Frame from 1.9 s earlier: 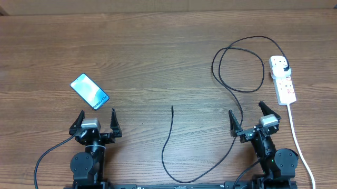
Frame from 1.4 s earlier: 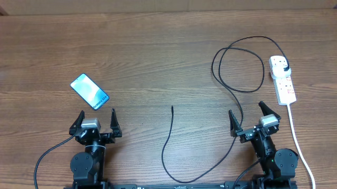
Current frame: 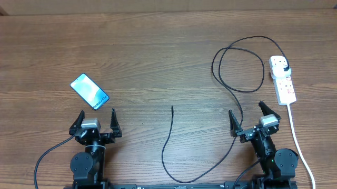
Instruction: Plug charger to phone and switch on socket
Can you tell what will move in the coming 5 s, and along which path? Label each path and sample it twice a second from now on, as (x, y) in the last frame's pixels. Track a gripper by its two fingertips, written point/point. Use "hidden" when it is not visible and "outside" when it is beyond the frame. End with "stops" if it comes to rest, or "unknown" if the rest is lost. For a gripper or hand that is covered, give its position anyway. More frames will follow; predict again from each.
robot's left gripper: (84, 112)/(113, 110) (84, 112)/(113, 110) (84, 112)/(113, 110) (84, 112)/(113, 110) (89, 112)/(117, 112) (83, 107)/(113, 107) (82, 91)/(112, 91) (90, 90)/(117, 90) (92, 98)/(118, 91) (82, 94)/(108, 83) (88, 93)/(110, 82)

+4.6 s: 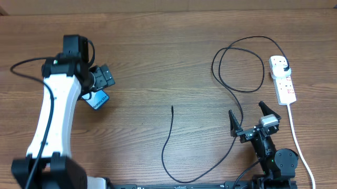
robot's left gripper: (82, 94)/(108, 82) (93, 91)/(106, 85) (90, 88)/(112, 75) (88, 90)/(109, 75) (88, 95)/(109, 81) (85, 97)/(104, 83) (83, 97)/(102, 82) (79, 98)/(98, 82) (85, 102)/(103, 87) (86, 102)/(104, 86) (82, 102)/(100, 85)

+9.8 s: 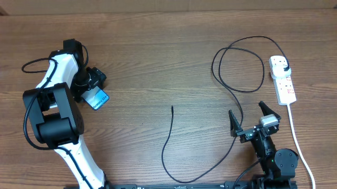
blue-screen smartphone: (90, 91) (90, 91) (90, 91) (91, 91) (92, 91) (92, 91) (92, 91) (92, 91) (92, 92) (92, 91) (97, 89)
robot's left gripper: (85, 101)/(102, 85) (85, 101)/(102, 85) (86, 100)/(101, 86) (87, 100)/(101, 86) (88, 99)/(101, 87) (88, 99)/(101, 87) (88, 99)/(100, 87) (88, 99)/(100, 87) (87, 100)/(100, 89) (86, 98)/(99, 86) (93, 96)/(106, 85)

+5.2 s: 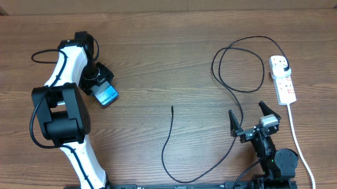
blue-screen smartphone: (101, 88) (117, 82) (134, 81) (151, 78) (164, 73) (167, 70) stops
robot's left gripper: (96, 93)/(109, 82) (111, 88)/(125, 77) (131, 88)/(144, 76) (151, 85)/(161, 69) (163, 79)/(168, 60) (166, 76)/(170, 55) stops

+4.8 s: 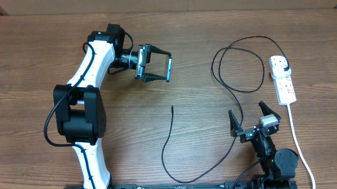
blue-screen smartphone: (168, 69) (168, 69) (168, 69) (168, 69) (168, 69) (168, 69) (165, 72) (161, 76) (162, 78) (168, 80) (176, 81)
robot's left gripper: (167, 75)/(170, 54) (166, 75)/(170, 54) (166, 75)/(170, 54) (166, 75)/(170, 55) (166, 75)/(170, 55) (166, 75)/(170, 55) (164, 78)/(169, 58) (158, 84)/(165, 66) (163, 87)/(170, 70) (168, 89)/(176, 72) (179, 90)/(187, 74)
robot's right gripper: (232, 111)/(259, 103) (232, 111)/(259, 103) (232, 111)/(259, 103) (231, 112)/(258, 103) (227, 114)/(252, 104) (221, 94)/(242, 87) (208, 90)/(217, 86) (208, 84)/(215, 85) (201, 81)/(212, 94) (198, 78)/(210, 92) (189, 84)/(204, 95)

